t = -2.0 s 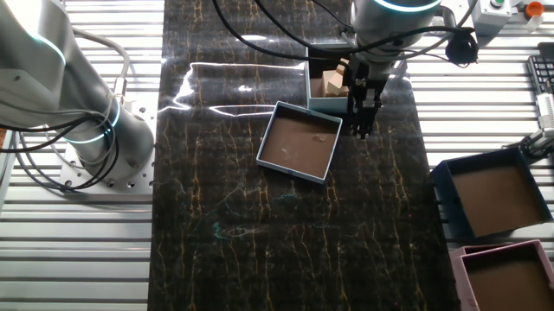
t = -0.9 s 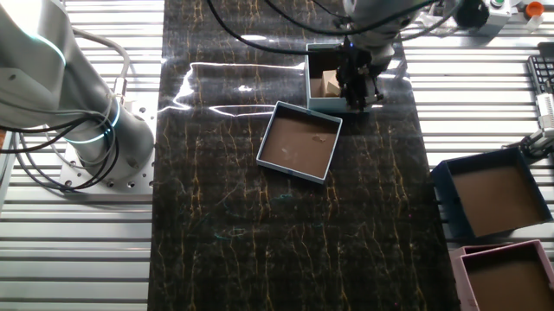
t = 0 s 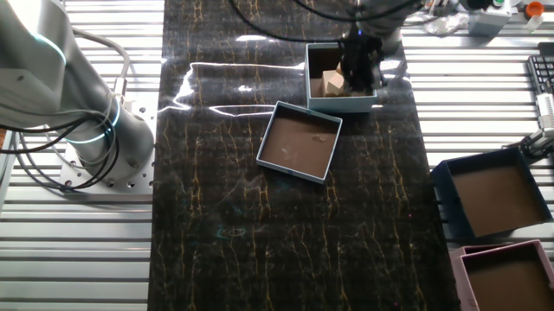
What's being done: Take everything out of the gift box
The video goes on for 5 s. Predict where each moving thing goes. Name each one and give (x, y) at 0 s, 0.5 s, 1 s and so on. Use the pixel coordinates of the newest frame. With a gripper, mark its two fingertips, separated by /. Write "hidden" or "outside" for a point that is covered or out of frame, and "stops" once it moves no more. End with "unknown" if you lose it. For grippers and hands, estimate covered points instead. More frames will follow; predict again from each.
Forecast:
small wooden cube: (337, 83) (337, 83) (337, 83) (337, 83) (337, 83) (337, 83) (337, 83) (336, 82) (335, 81) (333, 84) (327, 106)
gripper: (348, 91)/(348, 91) (350, 98)/(350, 98) (348, 98)/(348, 98) (349, 97)/(349, 97) (350, 97)/(350, 97) (347, 87)/(348, 87) (331, 77)/(343, 87) (326, 79)/(345, 95) (329, 81)/(342, 92) (331, 87)/(340, 95) (322, 112)/(332, 120)

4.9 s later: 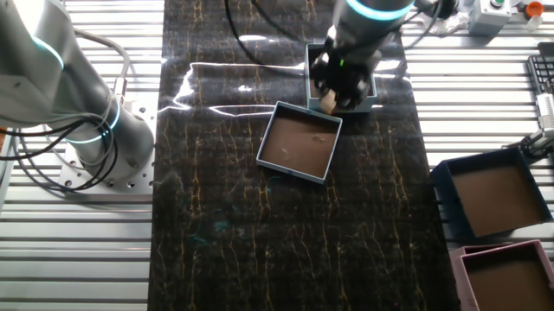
small wooden cube: (328, 102) (321, 124) (325, 127) stops
small wooden cube: hidden hidden hidden hidden hidden (344, 68) (344, 68) (346, 71) (338, 92) (327, 116) (320, 135)
gripper: (324, 108)/(333, 115) (319, 124)/(328, 131) (319, 118)/(332, 127) (317, 76)/(337, 93) (332, 61)/(351, 78) (337, 62)/(356, 79) (338, 66)/(355, 82) (343, 73)/(351, 80) (339, 93)/(348, 101) (321, 123)/(330, 130) (316, 132)/(325, 139)

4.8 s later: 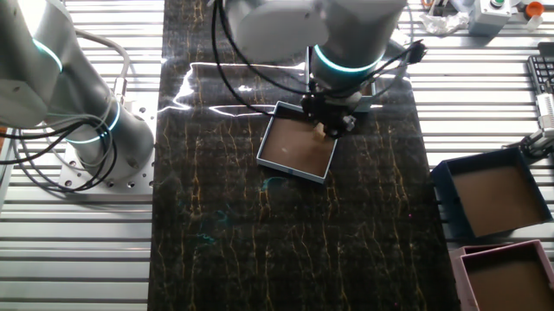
small wooden cube: (320, 131) (319, 141) (318, 147) stops
large wooden cube: hidden hidden hidden (336, 84) (336, 84) (336, 84) (336, 84) (336, 84) (335, 88) (332, 97) (328, 105)
gripper: (317, 131)/(326, 137) (319, 130)/(328, 136) (326, 108)/(345, 123) (342, 76)/(359, 96) (349, 66)/(357, 81) (344, 68)/(355, 89) (340, 65)/(354, 93) (336, 72)/(350, 99) (338, 74)/(348, 96) (338, 61)/(349, 83) (330, 78)/(346, 101)

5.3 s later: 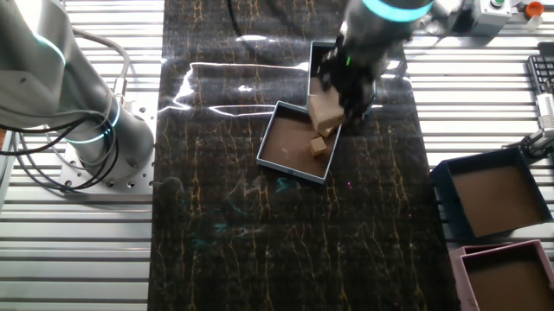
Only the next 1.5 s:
large wooden cube: (326, 111) (323, 129) stops
gripper: (324, 100)/(342, 122) (322, 121)/(339, 140) (326, 102)/(348, 127) (328, 54)/(353, 87)

